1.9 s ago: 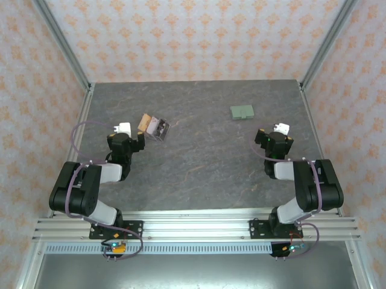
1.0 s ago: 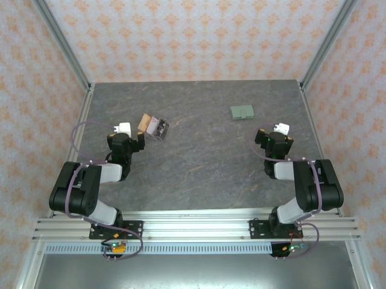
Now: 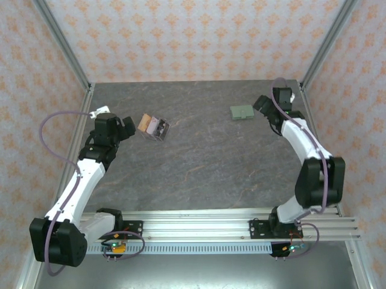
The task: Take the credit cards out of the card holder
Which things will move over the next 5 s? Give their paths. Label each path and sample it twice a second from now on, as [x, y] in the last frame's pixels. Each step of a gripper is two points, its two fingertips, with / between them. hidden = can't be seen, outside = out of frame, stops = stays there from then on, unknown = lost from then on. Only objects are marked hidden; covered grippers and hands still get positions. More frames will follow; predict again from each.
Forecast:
green card holder: [242, 112] [242, 112] [235, 126] [227, 140] [224, 152] [224, 157] [221, 156] [216, 156] [210, 156] [206, 156] [206, 156]
robot's left gripper: [104, 130]/[126, 121] [114, 136]/[135, 128] [116, 137]/[137, 128] [124, 142]/[143, 134] [153, 141]/[172, 136] [185, 145]/[202, 142] [186, 146]/[201, 143] [185, 152]/[196, 149] [191, 159]/[199, 156] [198, 158]/[205, 156] [200, 158]/[204, 156]
robot's right gripper: [261, 104]/[278, 115] [242, 104]/[253, 113] [236, 104]/[245, 110] [225, 125]/[236, 128] [218, 150]/[230, 152] [231, 154]/[238, 158] [226, 150]/[231, 153] [211, 152]/[217, 153] [217, 153]/[221, 154] [217, 157]/[221, 159] [218, 157]/[221, 159]

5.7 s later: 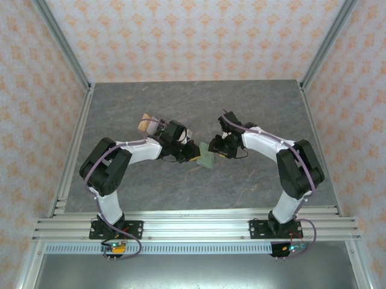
green card holder: [206, 155] [206, 155] [206, 155] [206, 155] [206, 155] [206, 155] [206, 155] [205, 156] [201, 156] [198, 157] [197, 156]
robot's left gripper: [199, 156]/[201, 156] [200, 156]/[200, 156] [200, 156]/[200, 156] [200, 156]/[200, 156] [199, 156]/[199, 156] [199, 156]/[199, 156] [199, 156]/[199, 156] [199, 157]/[199, 157] [191, 160]/[199, 157] [179, 154]/[194, 148] [165, 154]/[183, 146]
robot's right gripper: [212, 151]/[220, 154] [206, 152]/[213, 155] [206, 154]/[212, 156] [209, 154]/[213, 156] [214, 155]/[218, 156] [205, 151]/[214, 154] [207, 155]/[210, 156] [212, 155]/[212, 155] [219, 157]/[223, 158] [213, 154]/[219, 155] [214, 154]/[215, 154]

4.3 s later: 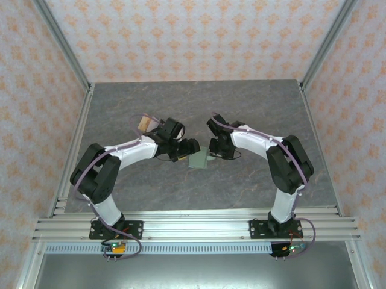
green card holder: [198, 157] [198, 157] [194, 156] [185, 156] [186, 157] [194, 157] stops
robot's left gripper: [185, 156]/[198, 151] [170, 154]/[188, 146] [155, 153]/[174, 144] [149, 156]/[168, 147] [158, 158]/[173, 152] [191, 150]/[197, 148] [203, 153]/[204, 153] [203, 154]/[203, 154] [205, 154]/[206, 154] [182, 141]/[194, 137] [180, 151]/[190, 148]
robot's right gripper: [215, 155]/[220, 156] [213, 154]/[216, 155] [210, 148]/[211, 149] [191, 145]/[192, 145] [207, 148]/[208, 149] [219, 150]/[220, 150] [217, 150]/[222, 151] [217, 159]/[217, 159] [212, 162]/[212, 162] stops

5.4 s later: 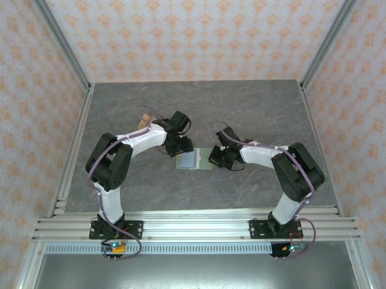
pale pink credit card: hidden hidden [188, 158] [188, 158] [188, 158] [188, 158] [188, 158] [188, 158] [191, 158] [197, 158] [203, 158]
robot's left gripper: [180, 154]/[190, 151] [183, 155]/[192, 153] [189, 157]/[198, 154] [200, 153]/[208, 150] [188, 147]/[197, 143] [176, 150]/[185, 146] [180, 157]/[190, 154] [182, 157]/[191, 154] [185, 156]/[193, 154] [192, 154]/[200, 151] [199, 152]/[207, 148]
robot's right gripper: [212, 162]/[212, 162] [212, 162]/[212, 162] [212, 162]/[212, 162] [215, 162]/[215, 162] [210, 156]/[214, 158] [206, 161]/[210, 162] [206, 160]/[210, 162] [206, 160]/[210, 162] [206, 161]/[210, 162] [209, 157]/[213, 159] [216, 152]/[218, 153]

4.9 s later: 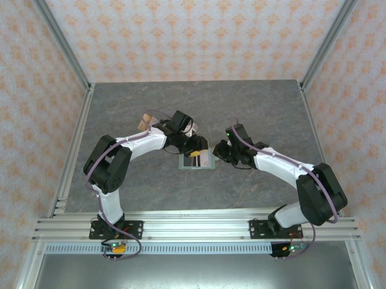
pale pink credit card: [203, 158] [203, 158] [203, 158] [201, 157] [200, 157] [201, 156] [202, 156] [198, 156] [187, 150] [188, 139] [194, 127]
robot's left gripper: [200, 153]/[207, 150] [193, 153]/[199, 150] [193, 156]/[197, 153] [193, 157]/[197, 155] [194, 158]/[198, 156] [194, 156]/[197, 154] [195, 155]/[197, 155] [194, 156]/[194, 156] [180, 149]/[180, 149] [187, 136]/[187, 136] [189, 126]/[189, 126]
robot's right gripper: [215, 152]/[218, 153] [210, 155]/[211, 155] [208, 158]/[211, 159] [208, 158]/[210, 158] [206, 158]/[207, 159] [206, 158]/[208, 159] [206, 158]/[207, 159] [206, 158]/[208, 158] [206, 147]/[213, 150] [192, 131]/[202, 138] [191, 125]/[195, 129]

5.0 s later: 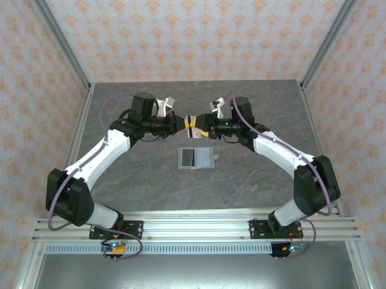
pale pink credit card: [194, 127] [194, 120] [195, 112] [185, 112] [165, 111] hidden hidden hidden hidden [153, 127] [153, 127]
robot's left gripper: [189, 126]/[189, 126] [185, 125]/[188, 122] [190, 119]/[192, 113] [190, 115]/[190, 115] [158, 120]/[158, 120] [150, 114]/[151, 115] [149, 123]/[150, 123] [151, 125]/[151, 125] [145, 120]/[155, 120] [131, 128]/[151, 124] [137, 142]/[157, 135]
robot's right gripper: [191, 125]/[195, 129] [196, 120]/[196, 120] [198, 110]/[198, 110] [198, 110]/[200, 117] [203, 123]/[215, 136] [204, 126]/[217, 139] [203, 128]/[217, 141] [203, 128]/[217, 140] [203, 130]/[217, 141] [194, 149]/[208, 152] [194, 155]/[200, 157]

